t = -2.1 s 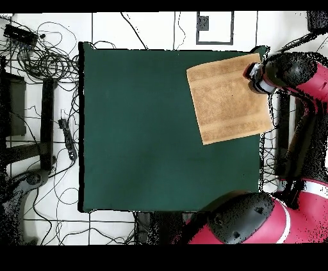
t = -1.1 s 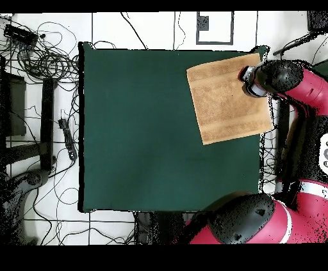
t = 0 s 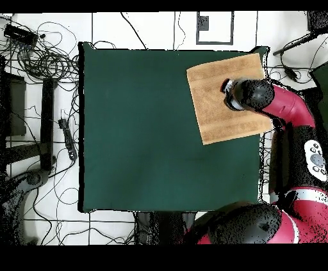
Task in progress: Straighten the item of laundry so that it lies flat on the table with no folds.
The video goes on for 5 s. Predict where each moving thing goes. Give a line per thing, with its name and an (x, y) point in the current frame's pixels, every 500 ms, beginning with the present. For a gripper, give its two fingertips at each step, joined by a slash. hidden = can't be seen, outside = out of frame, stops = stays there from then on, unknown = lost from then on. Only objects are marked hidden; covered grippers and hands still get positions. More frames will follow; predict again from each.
gripper: (226, 86)/(235, 91) (221, 92)/(230, 96) (221, 98)/(230, 102) (220, 101)/(229, 105) (213, 107)/(221, 110) (213, 106)/(222, 109) (212, 106)/(221, 110) (208, 107)/(217, 110) (198, 103)/(207, 107) (195, 103)/(203, 107) (195, 103)/(203, 107)

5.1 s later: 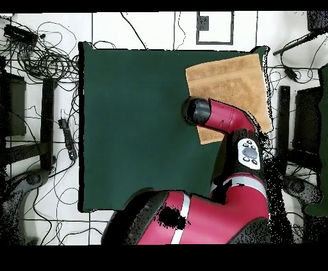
gripper: (195, 103)/(203, 107) (200, 102)/(209, 108) (228, 99)/(237, 106) (241, 105)/(249, 112) (233, 111)/(241, 117) (219, 114)/(227, 120) (218, 114)/(226, 120) (218, 114)/(226, 120) (217, 114)/(225, 119) (216, 113)/(225, 118) (211, 112)/(220, 117)

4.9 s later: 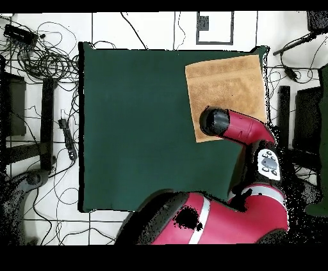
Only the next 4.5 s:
tan towel: (227, 98) (224, 97) (221, 96) (219, 96) (214, 97) (210, 97) (210, 97) (210, 98) stops
gripper: (213, 113)/(222, 118) (209, 110)/(217, 115) (205, 108)/(213, 113) (203, 107)/(211, 112) (195, 107)/(203, 112) (191, 107)/(199, 112) (191, 107)/(199, 113) (191, 110)/(198, 115) (186, 113)/(194, 119) (186, 114)/(193, 120)

